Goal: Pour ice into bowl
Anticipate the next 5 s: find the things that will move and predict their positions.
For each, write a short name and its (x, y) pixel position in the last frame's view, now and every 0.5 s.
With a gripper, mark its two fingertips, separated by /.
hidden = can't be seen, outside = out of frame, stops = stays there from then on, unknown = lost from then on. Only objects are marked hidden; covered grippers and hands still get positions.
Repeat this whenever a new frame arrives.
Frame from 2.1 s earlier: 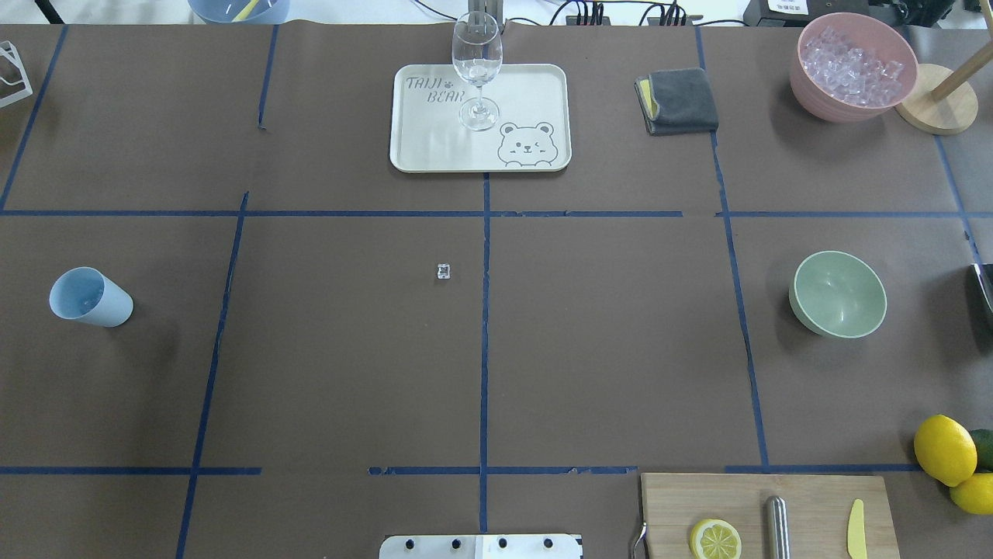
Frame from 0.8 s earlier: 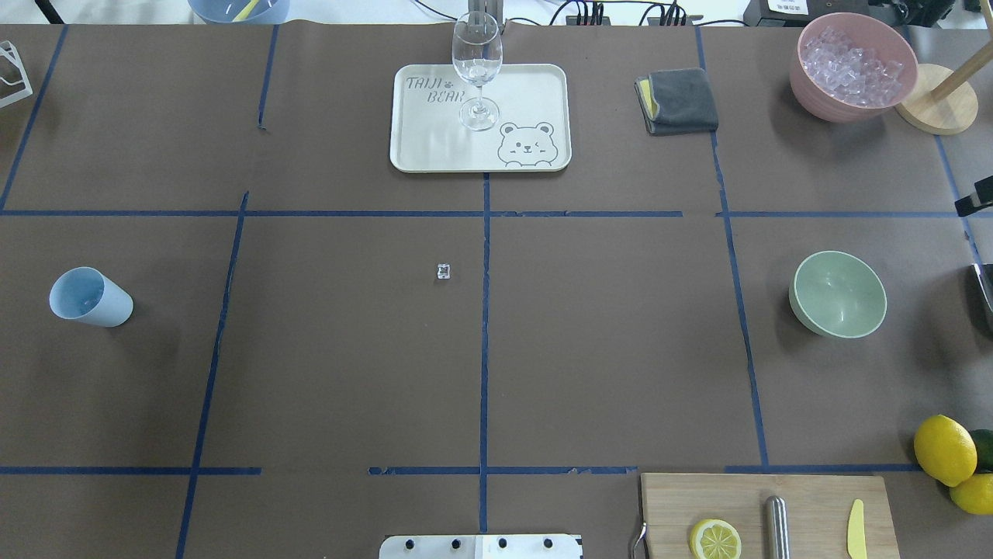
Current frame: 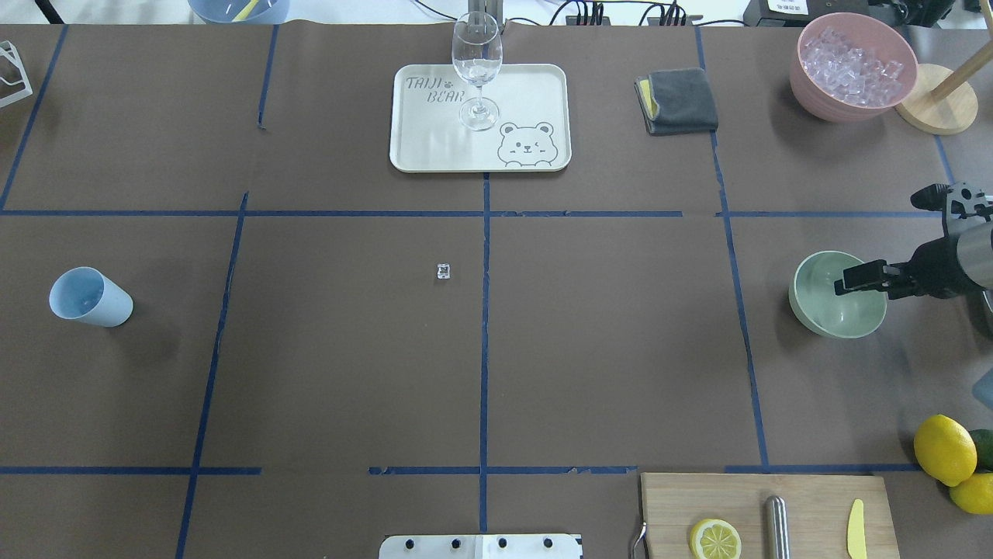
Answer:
green bowl: (838, 295) (838, 295) (829, 306) (782, 280) (653, 264) (473, 288) (362, 317) (323, 322) (328, 312) (336, 297) (340, 295)
robot's left gripper: outside outside outside outside/(23, 270) (12, 330)/(73, 323) (12, 342)/(73, 333) (21, 338)/(82, 331) (47, 329)/(107, 322) (55, 324)/(114, 318) (68, 324)/(126, 318) (82, 326)/(139, 321)
robot's right gripper: (837, 285)/(887, 290) (852, 312)/(892, 315) (858, 312)/(861, 312) (822, 298)/(825, 299) (692, 277)/(695, 278) (528, 310)/(532, 311) (416, 343)/(419, 344) (369, 341)/(372, 342) (372, 326)/(375, 327) (375, 310)/(377, 311) (359, 292)/(395, 306)

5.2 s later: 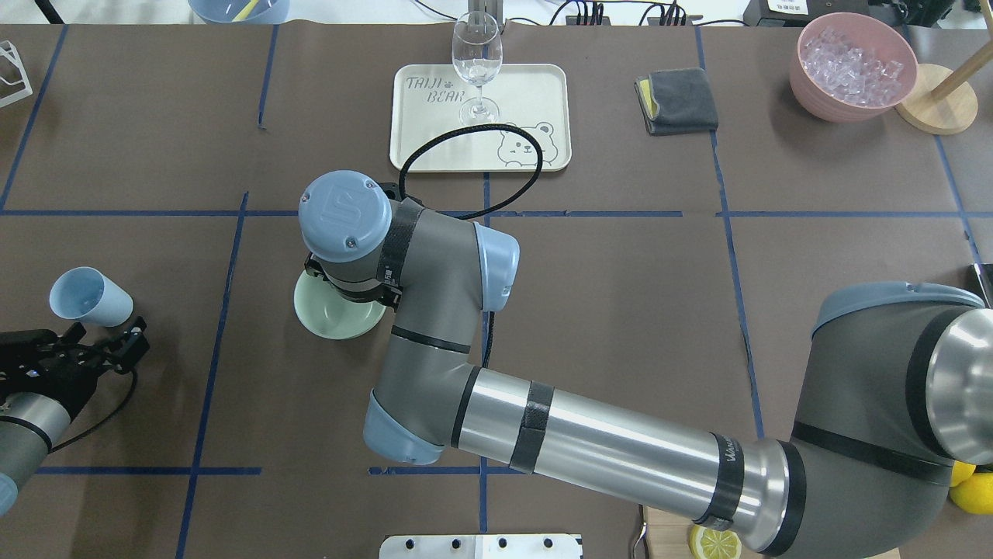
light blue cup: (90, 297) (90, 297) (90, 297) (87, 295) (91, 266) (104, 241) (130, 233) (162, 225) (191, 221) (238, 226) (273, 240)
ice cubes: hidden hidden hidden hidden hidden hidden (141, 236) (162, 229) (189, 224) (235, 230) (271, 243)
robot's left gripper: (84, 325)/(140, 320) (72, 315)/(131, 310) (73, 311)/(132, 307) (71, 302)/(124, 298) (90, 272)/(133, 269) (92, 241)/(139, 244) (116, 226)/(166, 240) (140, 212)/(190, 234) (172, 207)/(218, 232) (210, 207)/(251, 234) (247, 224)/(278, 253)
robot's right gripper: (343, 285)/(397, 306) (336, 280)/(393, 303) (333, 280)/(391, 303) (332, 280)/(391, 303) (349, 280)/(408, 304) (431, 288)/(490, 311) (514, 295)/(576, 312) (549, 290)/(610, 302) (555, 286)/(616, 298) stops

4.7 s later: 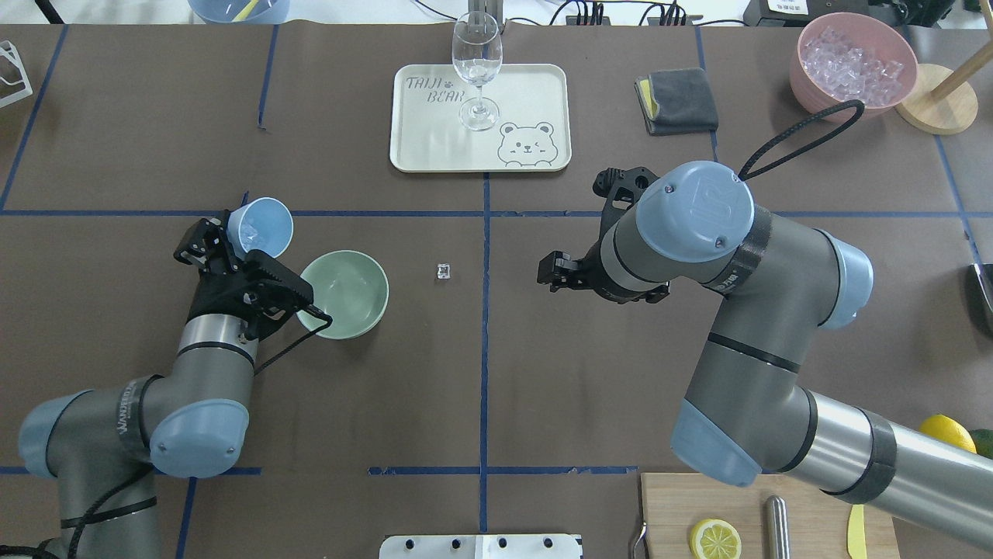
light blue cup: (259, 228) (279, 246) (287, 262) (265, 273) (259, 280) (261, 280) (262, 281) (263, 279) (253, 275) (228, 262) (203, 250)
ice cubes: (256, 233) (276, 247) hidden hidden hidden hidden (348, 303) stops
robot's left gripper: (224, 213)/(262, 240) (262, 228)/(287, 259) (263, 237)/(280, 269) (245, 250)/(253, 283) (244, 255)/(246, 288) (241, 257)/(241, 290) (246, 255)/(247, 289) (241, 254)/(251, 286) (222, 246)/(243, 276) (204, 221)/(237, 250) (175, 226)/(213, 253)

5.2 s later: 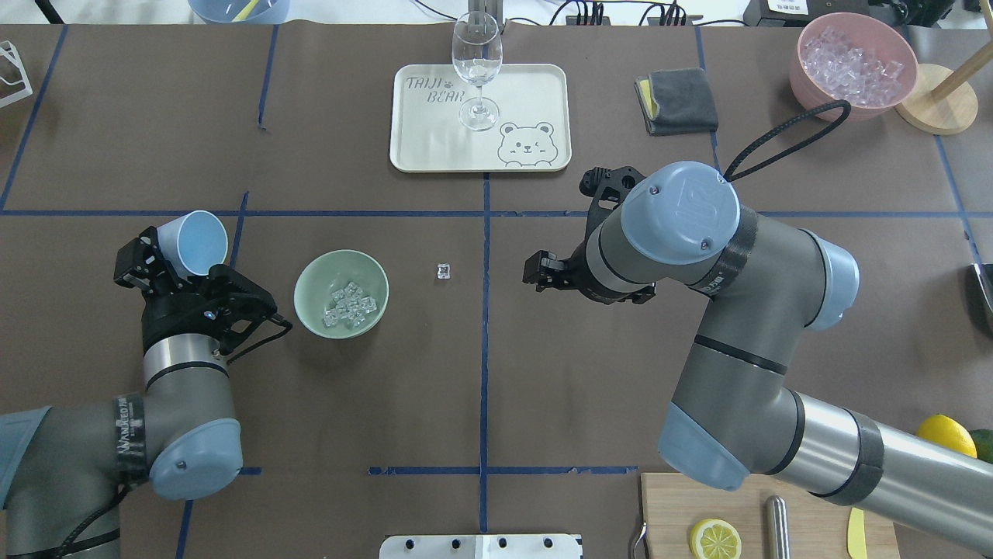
light blue cup: (191, 244) (143, 255) (82, 269) (77, 273) (72, 278) (69, 280) (74, 278) (80, 277) stops
robot's left gripper: (151, 230)/(191, 255) (89, 243)/(136, 266) (49, 258)/(102, 275) (42, 261)/(94, 274) (57, 274)/(104, 282) (68, 278)/(112, 284) (69, 275)/(112, 280) (79, 278)/(120, 284) (76, 275)/(122, 282) (67, 275)/(124, 282) (51, 275)/(110, 283)
robot's right gripper: (541, 285)/(603, 296) (540, 285)/(602, 297) (539, 286)/(602, 297) (538, 285)/(601, 297) (539, 285)/(601, 297) (535, 285)/(597, 296) (529, 284)/(592, 296) (529, 284)/(592, 296) (528, 285)/(591, 297) (525, 287)/(588, 299) (513, 296)/(576, 308)

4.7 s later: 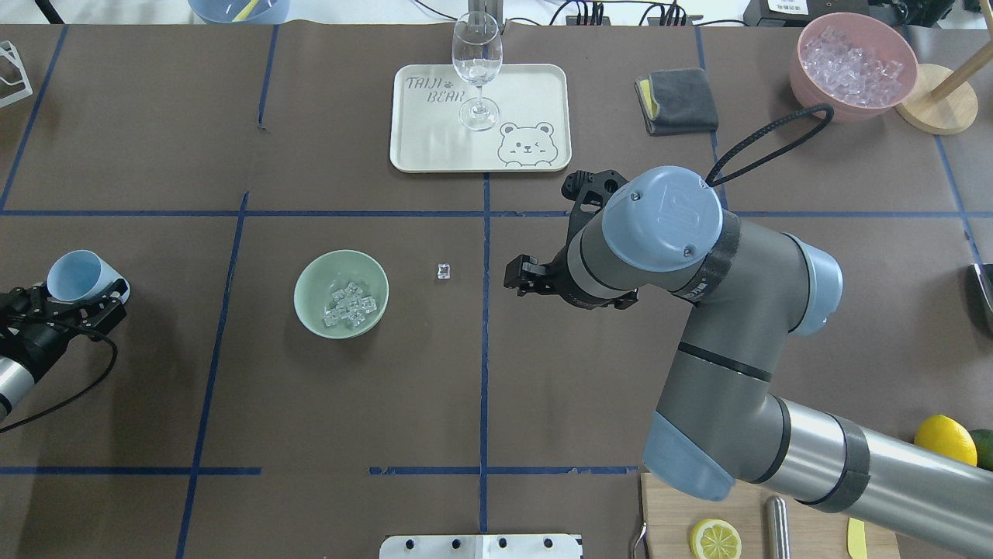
green bowl: (341, 295) (341, 295) (341, 295) (341, 295) (341, 295) (341, 295) (341, 295) (344, 293) (405, 267) (465, 241) (571, 227)
ice cubes: (349, 304) (349, 304) (349, 304) (349, 304) (349, 304) (349, 304) (348, 305) (350, 304) (409, 281) (467, 257) (568, 246)
robot's left gripper: (63, 274)/(121, 281) (47, 278)/(105, 286) (45, 282)/(103, 293) (37, 269)/(95, 280) outside/(45, 231) outside/(5, 177) outside outside outside outside outside
robot's right gripper: (522, 289)/(585, 301) (509, 300)/(572, 312) (498, 315)/(561, 325) (451, 314)/(513, 323) (395, 291)/(455, 300) (366, 279)/(425, 288) (367, 287)/(419, 295) (381, 298)/(387, 299) (362, 275)/(365, 276) (453, 246)/(456, 247) (603, 231)/(606, 231)

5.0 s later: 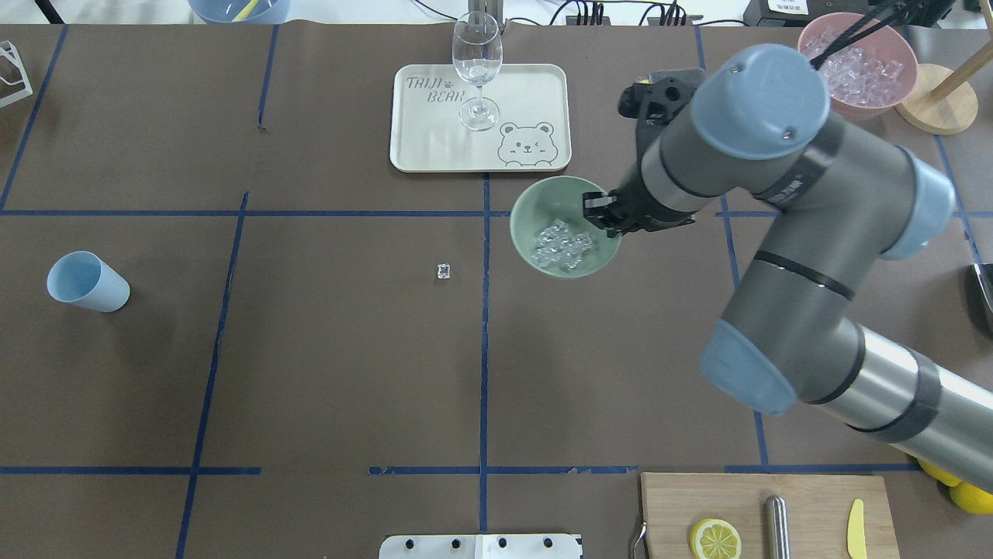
green bowl: (566, 227) (656, 237) (781, 277) (820, 289) (860, 297) (881, 307) stops
ice cubes: (563, 245) (648, 255) (766, 291) (806, 303) (846, 310) (862, 315) stops
robot's right gripper: (595, 232)/(598, 232) (723, 236)/(726, 236) (812, 275)/(815, 275) (865, 292)/(868, 292) (908, 301)/(912, 301) (905, 285)/(944, 284) (991, 249)/outside outside outside outside outside

